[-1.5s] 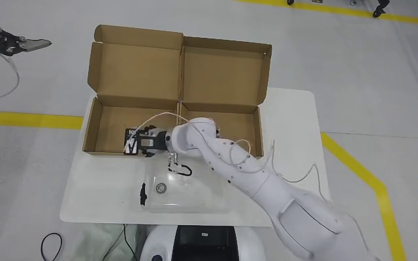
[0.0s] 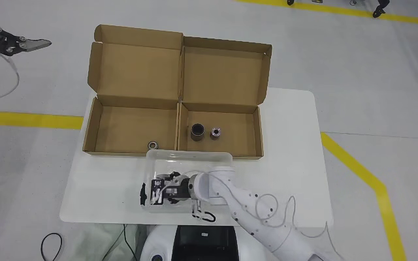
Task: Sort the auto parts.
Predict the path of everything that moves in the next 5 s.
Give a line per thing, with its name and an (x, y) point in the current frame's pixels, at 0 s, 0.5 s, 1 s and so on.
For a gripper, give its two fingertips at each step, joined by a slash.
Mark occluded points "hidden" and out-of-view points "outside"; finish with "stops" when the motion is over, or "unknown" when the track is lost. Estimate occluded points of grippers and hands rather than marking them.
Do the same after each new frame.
tapered roller bearing: hidden hidden (161, 188) (161, 188) hidden (164, 158) (174, 133) (181, 109) (175, 88) (169, 80) (163, 92)
robot's right gripper: (160, 201)/(161, 180) (161, 203)/(161, 178) (161, 197)/(161, 178) (159, 186)/(160, 182) (160, 180)/(161, 175) (160, 167)/(162, 162) (172, 137)/(175, 130) (174, 122)/(177, 114) (168, 98)/(171, 89) (164, 93)/(168, 83) (158, 106)/(160, 97)

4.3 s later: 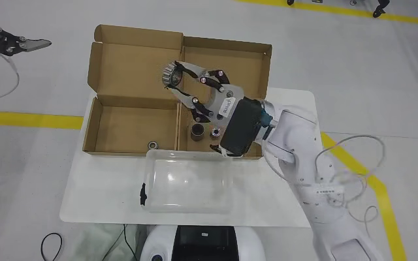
tapered roller bearing: (172, 75) (165, 87) (159, 99) (155, 111) (150, 121) hidden hidden hidden hidden hidden hidden
robot's right gripper: (168, 90)/(171, 80) (159, 101)/(162, 92) (157, 110)/(159, 102) (153, 122)/(155, 115) (148, 130)/(149, 124) (145, 135)/(146, 130) (147, 134)/(148, 130) (152, 133)/(154, 128) (153, 136)/(156, 127) (146, 136)/(150, 122) (138, 133)/(142, 118)

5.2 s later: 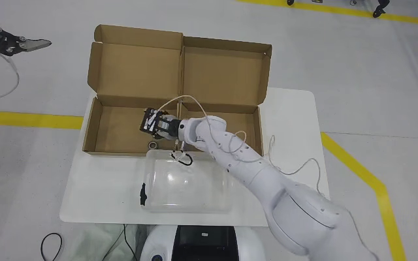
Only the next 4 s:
robot's right gripper: (141, 131)/(146, 115) (160, 131)/(168, 115) (196, 142)/(208, 126) (214, 149)/(234, 129) (229, 162)/(264, 134) (254, 169)/(297, 146) (273, 180)/(322, 160) (277, 182)/(328, 163) (277, 182)/(328, 163)

